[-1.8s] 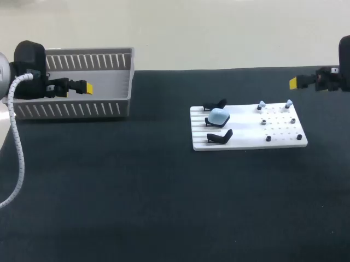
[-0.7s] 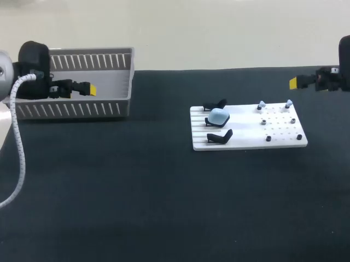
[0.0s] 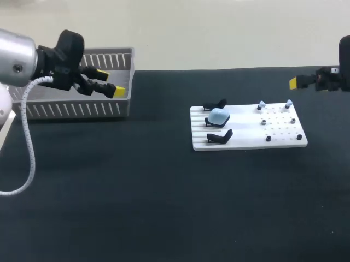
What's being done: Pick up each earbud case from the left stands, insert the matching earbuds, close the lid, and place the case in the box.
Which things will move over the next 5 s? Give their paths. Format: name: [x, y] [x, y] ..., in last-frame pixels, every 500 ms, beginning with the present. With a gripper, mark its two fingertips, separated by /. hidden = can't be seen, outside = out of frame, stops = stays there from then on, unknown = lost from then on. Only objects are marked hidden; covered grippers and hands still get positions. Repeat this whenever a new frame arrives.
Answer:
robot's left gripper: [107, 79]/[122, 93] [128, 77]/[134, 98] [132, 76]/[137, 97] [134, 77]/[138, 97] [149, 75]/[149, 98] [169, 84]/[169, 107] [177, 95]/[175, 119] [182, 101]/[181, 123] [188, 101]/[186, 121] [192, 106]/[190, 122] [198, 109]/[196, 125]

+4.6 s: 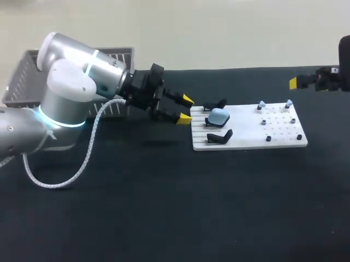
light blue earbud case: [218, 116] [218, 116] [218, 116] [218, 116] [218, 116] [218, 116] [218, 116] [219, 116] [217, 107] [211, 93] [210, 87]
robot's left gripper: [192, 106]/[191, 121] [200, 109]/[198, 125] [205, 109]/[203, 122] [209, 112]/[207, 124] [214, 114]/[211, 125] [214, 114]/[212, 125] [216, 116]/[214, 125] [218, 116]/[217, 125] [218, 115]/[217, 121] [211, 92]/[209, 99] [213, 86]/[211, 95]

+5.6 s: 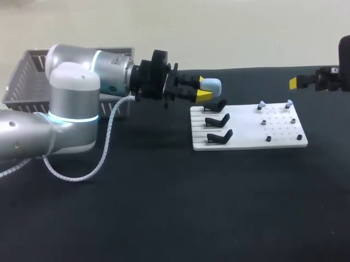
robot's right gripper: [292, 86]/[316, 88] [292, 86]/[316, 88] [282, 89]/[306, 87] [263, 101]/[285, 96] [238, 98]/[263, 93] [225, 100]/[251, 95] [218, 98]/[245, 93] [214, 97]/[241, 92] [215, 94]/[241, 90] [216, 87]/[242, 84] [237, 82]/[264, 73]

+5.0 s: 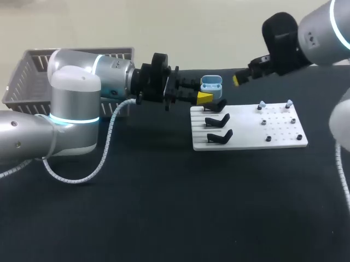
robot's right gripper: [237, 82]/[264, 73] [268, 94]/[299, 80] [278, 102]/[307, 89] [285, 103]/[298, 97] [285, 106]/[297, 101] [285, 107]/[297, 102] [286, 108]/[296, 103] [287, 107]/[295, 103] [289, 106]/[294, 104] [287, 100]/[293, 98] [279, 106]/[286, 104]

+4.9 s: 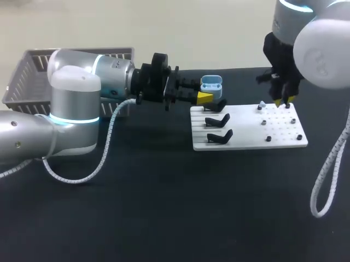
light blue earbud: [283, 102] [285, 105] [273, 98] [261, 90] [249, 83] [235, 82] [221, 80] [216, 80] stops
robot's right gripper: [279, 105]/[285, 103] [281, 107]/[287, 106] [261, 91]/[268, 91] [256, 88]/[263, 89] [246, 83]/[253, 85] [230, 86]/[237, 88] [219, 82]/[225, 84] [213, 79]/[219, 81] [211, 81]/[217, 84] stops

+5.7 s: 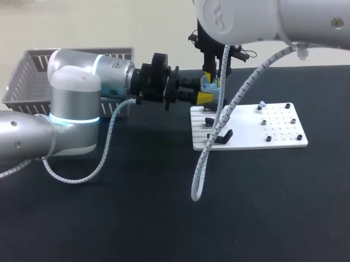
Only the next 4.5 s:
robot's right gripper: [214, 83]/[220, 85] [213, 83]/[220, 86] [202, 67]/[235, 78] [236, 62]/[274, 75] [258, 71]/[292, 83] [266, 89]/[286, 96] [264, 95]/[282, 103] [260, 98]/[274, 105] [258, 102]/[271, 108] [258, 104]/[268, 109]

